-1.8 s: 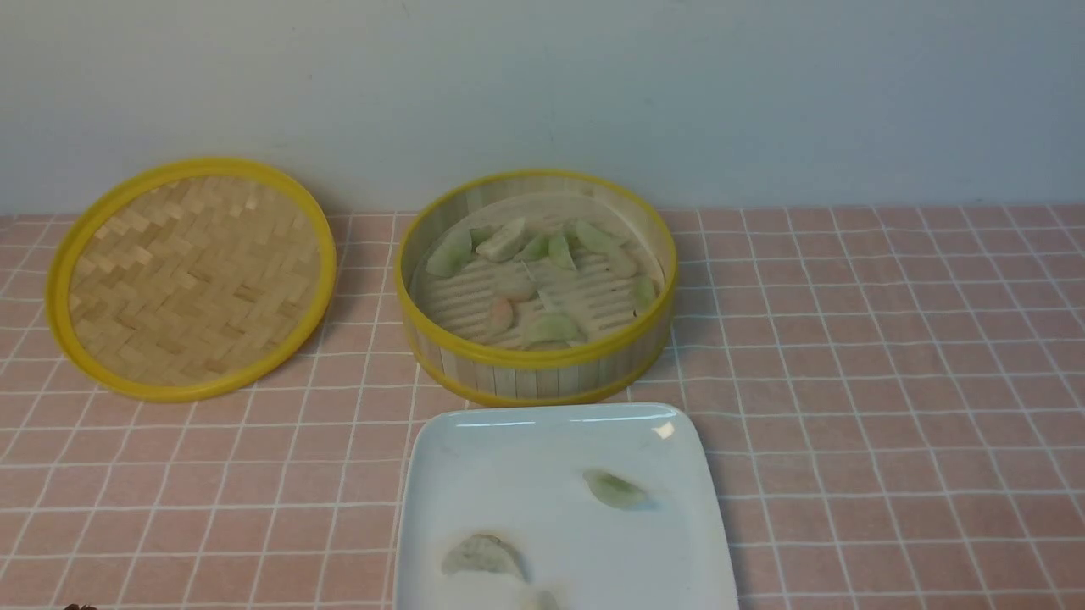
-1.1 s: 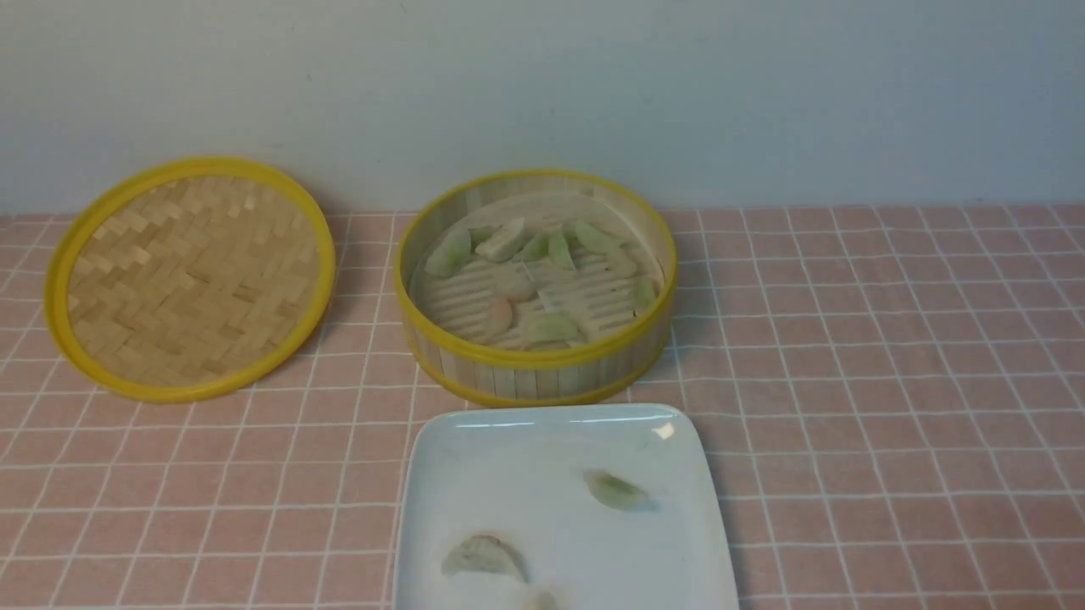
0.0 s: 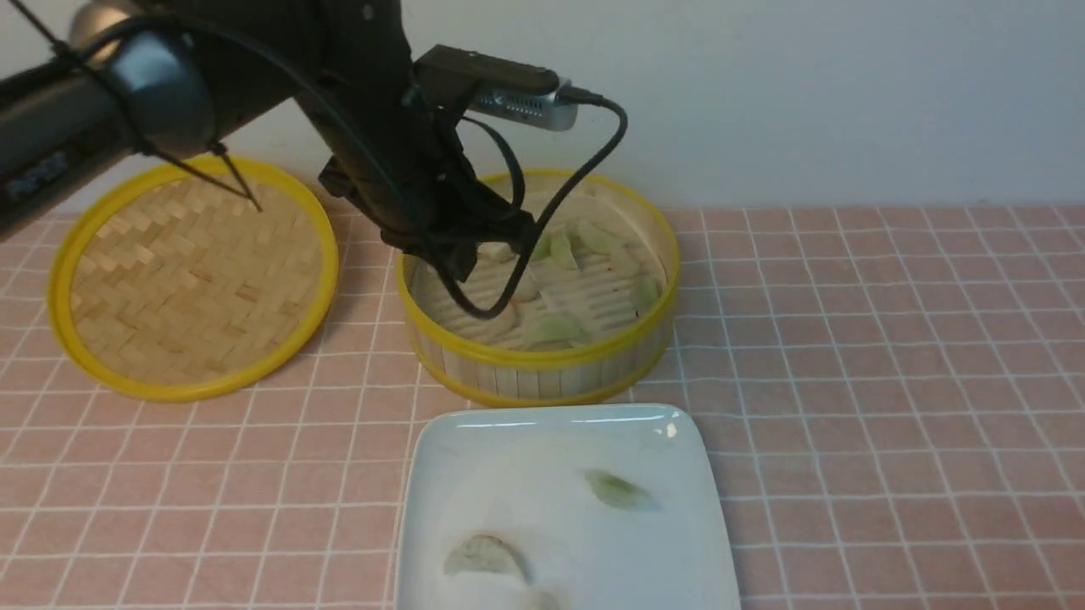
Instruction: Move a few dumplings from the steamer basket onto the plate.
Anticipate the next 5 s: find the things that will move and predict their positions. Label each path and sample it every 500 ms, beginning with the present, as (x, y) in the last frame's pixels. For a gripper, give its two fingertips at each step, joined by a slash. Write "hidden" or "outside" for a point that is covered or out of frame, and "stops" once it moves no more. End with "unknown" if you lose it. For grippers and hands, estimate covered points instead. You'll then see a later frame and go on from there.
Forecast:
pink dumpling: (500, 315) (500, 315) (497, 317) hidden (512, 481) (553, 495) (580, 505) stops
green dumpling: (551, 329) (551, 329) (551, 329) (551, 329) hidden (551, 329) (554, 328) (535, 337) (499, 354) (463, 371) (492, 459)
robot's left gripper: (465, 271)/(465, 271) (482, 286)/(516, 300) (490, 309)/(511, 316) (471, 139)/(497, 146) (515, 456)/(538, 468) (519, 377)/(564, 402) (539, 302)/(554, 310) (540, 319)/(578, 339) (527, 249)/(562, 268) (465, 362)/(509, 378) (491, 469)/(534, 489)

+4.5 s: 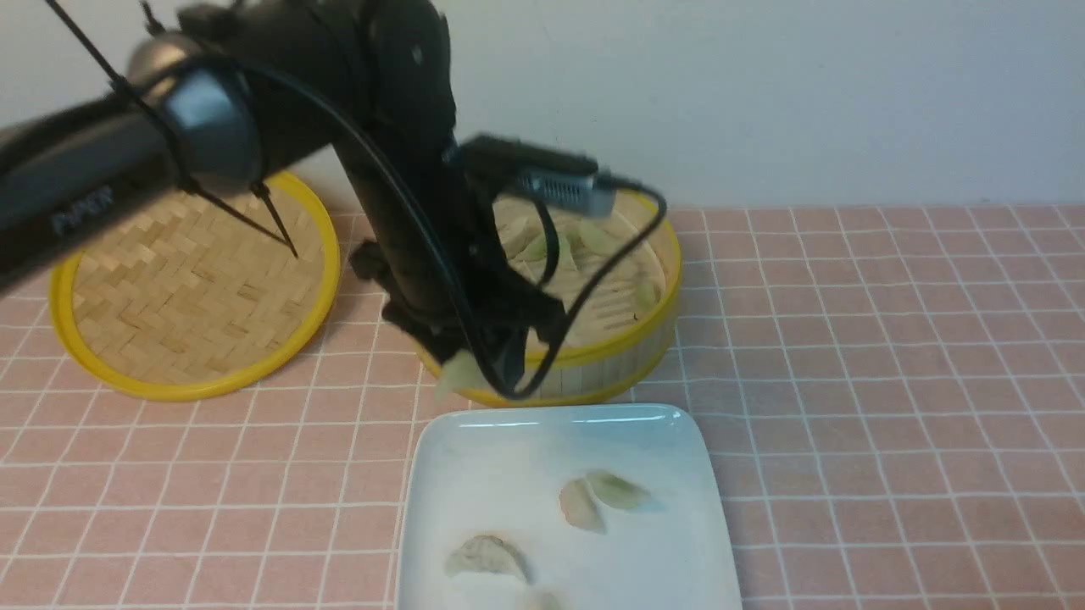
green dumpling: (463, 371) (492, 459) (504, 495) stops
pale beige dumpling: hidden hidden hidden (514, 285) hidden (473, 190) (502, 449) (520, 502) (534, 541) stops
robot's left gripper: (465, 362)/(509, 378) (491, 469)/(534, 489) (507, 209)/(542, 223) (492, 265)/(536, 287) (499, 293)/(515, 301) (481, 177)/(503, 186) (511, 433)/(533, 444) (510, 464)/(569, 493) (489, 268)/(489, 268) (340, 379)/(340, 379) (286, 468)/(286, 468)

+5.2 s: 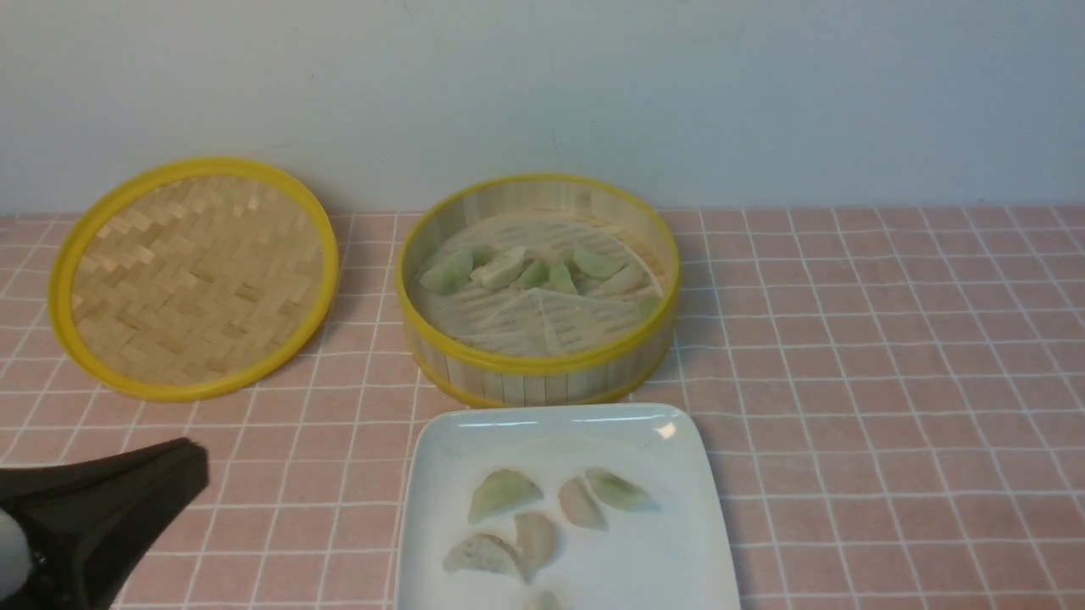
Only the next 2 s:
robot's left gripper: (218, 470)/(218, 470) outside outside stops

